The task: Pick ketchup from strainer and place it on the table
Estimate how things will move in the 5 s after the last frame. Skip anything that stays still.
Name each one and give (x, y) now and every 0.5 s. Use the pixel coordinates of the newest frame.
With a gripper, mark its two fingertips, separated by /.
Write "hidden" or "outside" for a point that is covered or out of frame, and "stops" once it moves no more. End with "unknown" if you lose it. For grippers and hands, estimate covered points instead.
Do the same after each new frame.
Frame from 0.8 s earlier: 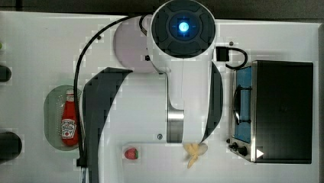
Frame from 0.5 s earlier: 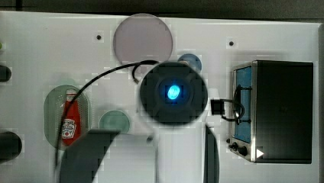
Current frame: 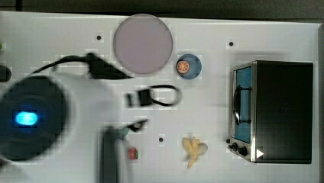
red ketchup bottle: hidden (71, 120) (71, 120) (71, 120) (71, 120) (71, 120) (69, 120) (55, 116) (39, 105) (59, 75) hidden
gripper: (135, 115)/(103, 96) (77, 126)/(48, 121) (49, 132)/(20, 131) (66, 127)/(41, 126) (77, 130)/(55, 129) (80, 128)/(62, 125) (77, 128)/(63, 126) (63, 130)/(46, 126) (36, 118)/(15, 112) (80, 81)/(61, 72) (160, 66)/(144, 56)

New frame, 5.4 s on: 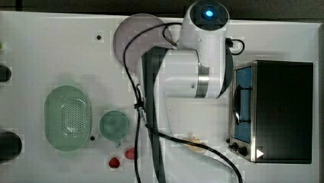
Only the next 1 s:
gripper: (193, 77)/(177, 68) (188, 87)/(173, 79) (176, 101)/(162, 95)

